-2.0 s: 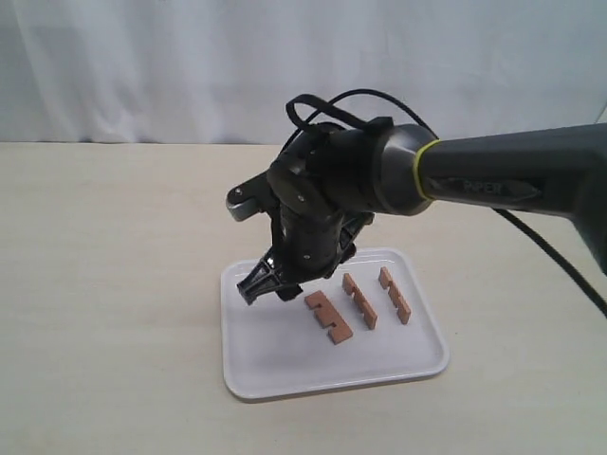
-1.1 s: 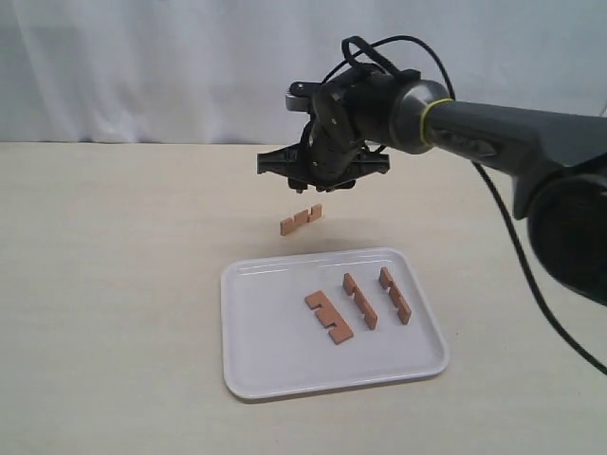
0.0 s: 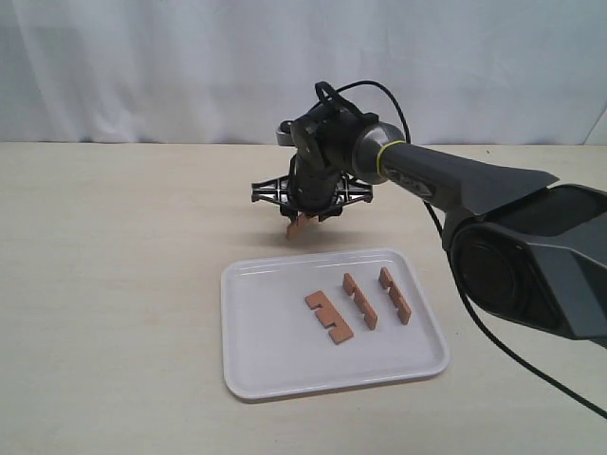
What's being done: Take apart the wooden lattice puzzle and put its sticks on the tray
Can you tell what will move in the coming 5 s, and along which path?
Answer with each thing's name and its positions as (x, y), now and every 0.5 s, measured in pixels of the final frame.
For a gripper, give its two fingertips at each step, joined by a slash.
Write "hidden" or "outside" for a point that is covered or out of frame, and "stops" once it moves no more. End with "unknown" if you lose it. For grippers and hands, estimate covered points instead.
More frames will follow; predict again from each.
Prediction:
notched wooden stick: (302, 221) (311, 227) (309, 222) (299, 247) (271, 294) (294, 316) (289, 323) (294, 332) stops
robot's right gripper: (294, 216)/(321, 216) (302, 225)/(321, 225) (299, 217)/(319, 215) (284, 231)/(304, 226) (258, 298)/(277, 286) (279, 319)/(299, 306) (272, 326)/(296, 311) (267, 323)/(312, 294) (362, 288)/(365, 285) (475, 248)/(480, 245) (467, 347)/(470, 342)

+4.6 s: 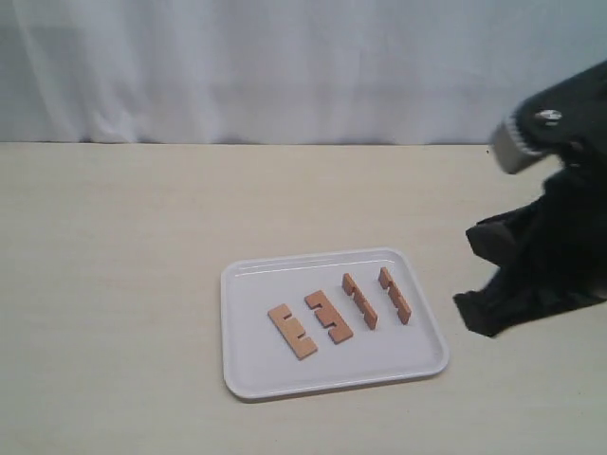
robot's right gripper: (481, 235)/(486, 233) (467, 369)/(470, 364) (472, 420)/(475, 416) outside outside outside outside outside stops

